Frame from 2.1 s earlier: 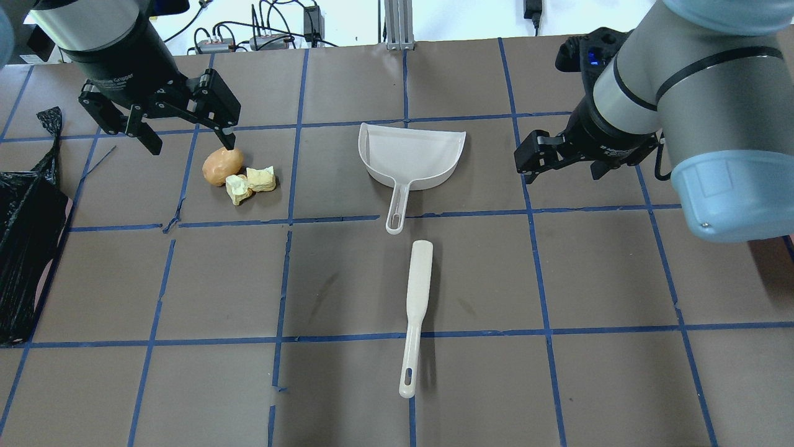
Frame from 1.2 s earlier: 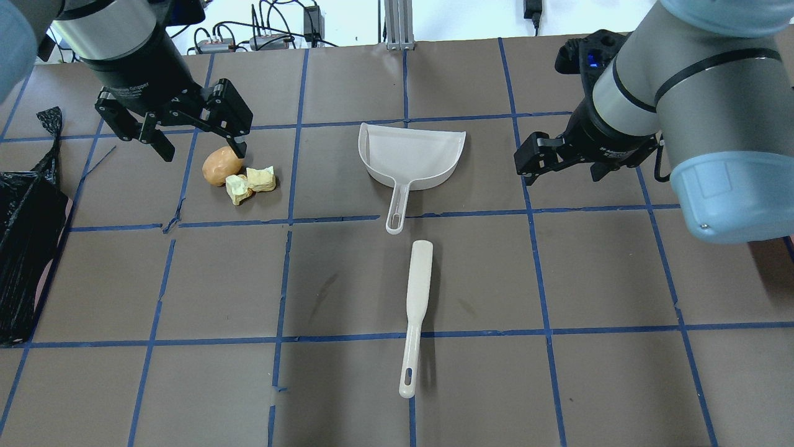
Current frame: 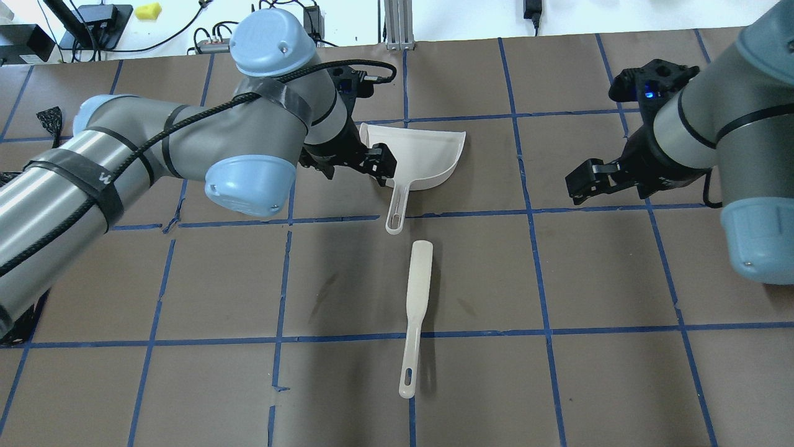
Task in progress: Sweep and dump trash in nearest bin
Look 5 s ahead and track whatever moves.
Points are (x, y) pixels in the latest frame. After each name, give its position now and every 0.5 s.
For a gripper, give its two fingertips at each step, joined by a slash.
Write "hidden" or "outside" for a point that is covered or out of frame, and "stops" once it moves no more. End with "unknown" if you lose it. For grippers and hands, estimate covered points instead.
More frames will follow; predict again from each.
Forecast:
white dustpan: (411, 164) (411, 164) (411, 164) (411, 164) (417, 165) (409, 143) (358, 121) (282, 117) (212, 127) (171, 149) (140, 161)
robot's left gripper: (337, 178)/(385, 184) (376, 190)/(421, 196) (383, 207)/(427, 212) (385, 213)/(425, 217) (398, 215)/(414, 217) (394, 196)/(410, 197) (322, 167)/(339, 170) (225, 157)/(239, 166) (131, 165)/(140, 176) (85, 181)/(90, 193) (51, 181)/(53, 194)
robot's right gripper: (572, 199)/(633, 194) (595, 173)/(655, 167) (598, 154)/(658, 148) (598, 154)/(657, 149) (597, 156)/(656, 151) (596, 159)/(655, 154) (574, 184)/(633, 182) (510, 240)/(569, 241) (460, 279)/(519, 282) (418, 312)/(476, 319) (391, 323)/(444, 330)

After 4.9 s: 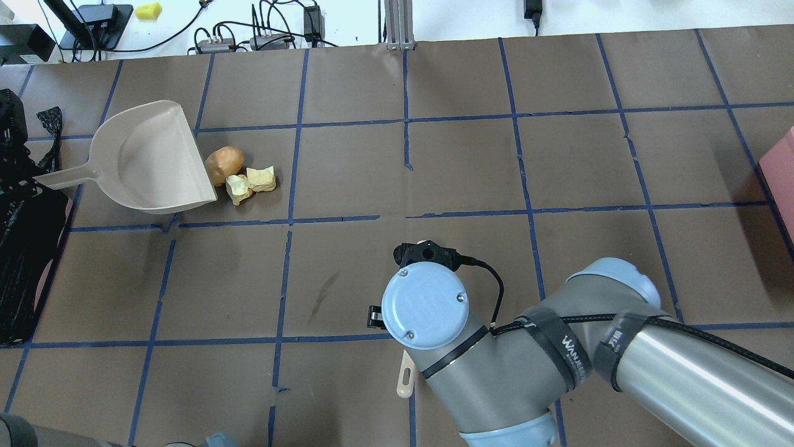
white dustpan: (141, 160) (131, 164) (128, 167) (142, 165) (135, 174) (125, 183) (130, 187) (141, 187) (151, 187) (155, 187) (159, 186)
white hand brush: (416, 315) (416, 315) (416, 315) (416, 315) (416, 315) (416, 315) (416, 315) (416, 313) (416, 308) (404, 269) (413, 218)
robot's left gripper: (55, 183)/(57, 196) (42, 173)/(42, 186) (45, 176)/(44, 189) (58, 173)/(58, 186) (53, 181)/(52, 194) (40, 186)/(38, 199) (51, 189)/(48, 202) (66, 183)/(63, 196) (77, 184)/(74, 196) (82, 184)/(79, 197) (88, 183)/(85, 196)
robot's right gripper: (393, 324)/(447, 331) (390, 321)/(441, 328) (395, 332)/(445, 342) (395, 335)/(444, 347) (388, 338)/(438, 351) (387, 343)/(436, 359) (390, 348)/(438, 364) (398, 356)/(423, 364) (402, 352)/(416, 357) (392, 317)/(407, 319) (402, 263)/(417, 265)

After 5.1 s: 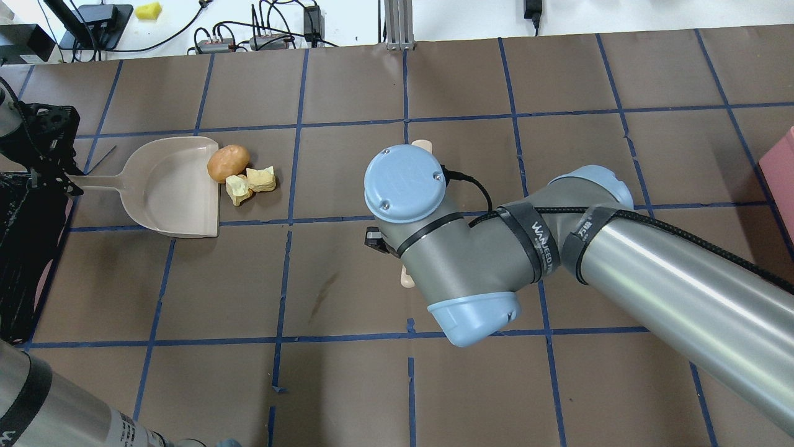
white hand brush: (414, 211) (416, 203) (416, 196) (403, 188) (335, 187) (287, 198) (275, 187) (274, 181) (278, 183) (280, 187) (272, 191)
robot's right gripper: (404, 256)/(419, 258) (407, 241)/(421, 243) (405, 239)/(420, 242) (393, 232)/(407, 234) (324, 224)/(337, 224) (284, 238)/(298, 238) (277, 237)/(291, 236) (272, 227)/(286, 227) (280, 230)/(293, 229) (283, 235)/(296, 234) (280, 239)/(293, 239)

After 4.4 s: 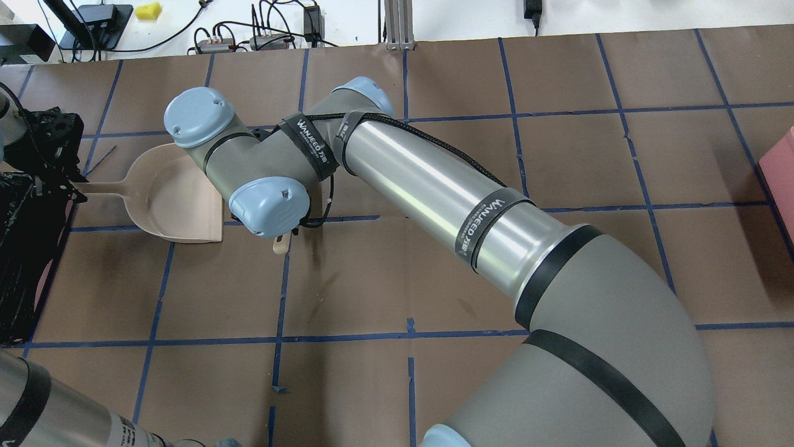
white hand brush: (282, 186) (274, 190) (266, 194) (247, 198) (212, 199) (199, 186) (222, 177) (258, 179) (270, 187) (232, 192) (190, 191)
robot's right gripper: (284, 233)/(296, 232) (281, 238)/(294, 238) (273, 241)/(286, 240) (250, 245)/(263, 246) (208, 239)/(221, 241) (174, 234)/(188, 239) (213, 196)/(227, 199) (281, 205)/(294, 205) (270, 235)/(283, 235) (226, 233)/(239, 235) (173, 228)/(187, 232)

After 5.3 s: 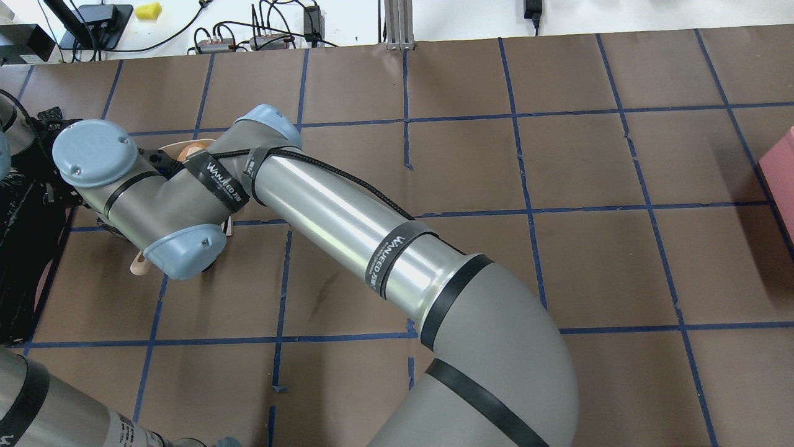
white dustpan: (174, 189) (174, 189) (176, 190) (179, 191) (178, 187) (165, 169) (123, 148) (71, 129) (2, 129) (0, 155) hidden
white hand brush: (167, 206) (170, 182) (209, 171) (253, 161) (313, 184) (357, 226) (372, 248) (380, 266) (386, 290) (398, 305) (407, 312)
round brown bread roll: (195, 160) hidden hidden (193, 163) (193, 158) (167, 144) (113, 138) (54, 137) (7, 148) hidden hidden
pale yellow bread chunk: hidden hidden hidden (191, 199) (189, 196) (175, 178) (134, 158) (83, 142) (15, 151) hidden hidden
yellow bread chunk with orange crust: hidden (228, 191) (227, 190) (226, 189) (225, 183) (209, 158) (161, 131) (100, 112) (22, 139) hidden hidden
robot's left gripper: (102, 195)/(100, 208) (104, 197)/(102, 209) (107, 198)/(105, 211) (111, 203)/(109, 215) (108, 204)/(108, 216) (98, 200)/(99, 212) (73, 192)/(75, 204) (17, 193)/(22, 204) outside outside outside
robot's right gripper: (150, 245)/(164, 250) (149, 225)/(164, 230) (200, 200)/(215, 203) (249, 203)/(263, 205) (311, 234)/(325, 236) (348, 270)/(363, 272) (362, 296)/(378, 298) (367, 309)/(382, 311) (375, 335)/(391, 337) (389, 351)/(404, 352) (403, 356)/(418, 357)

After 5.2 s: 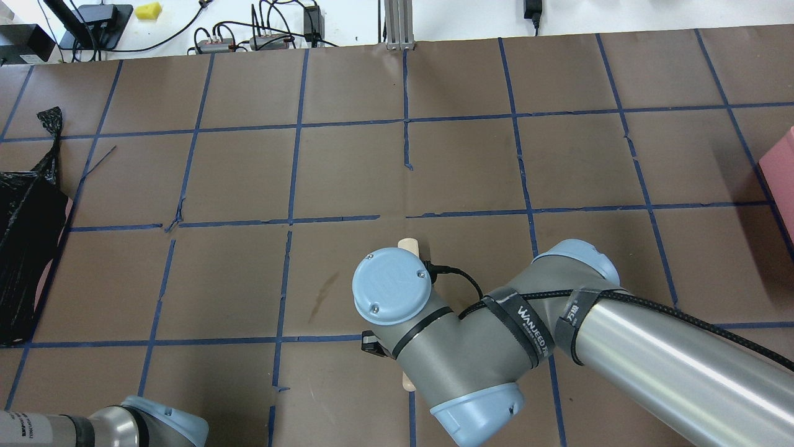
white dustpan: hidden hidden hidden hidden hidden hidden hidden hidden (42, 79) (84, 71) (162, 64)
robot's left gripper: outside outside outside outside outside outside outside outside outside outside (88, 102)/(98, 114)
robot's right gripper: (404, 356)/(419, 357) (399, 351)/(414, 351) (403, 356)/(417, 356) (401, 352)/(416, 352) (395, 348)/(409, 349) (395, 351)/(410, 352) (398, 359)/(413, 359) (394, 359)/(417, 360) (389, 350)/(428, 352) (380, 292)/(431, 295) (425, 208)/(480, 210)

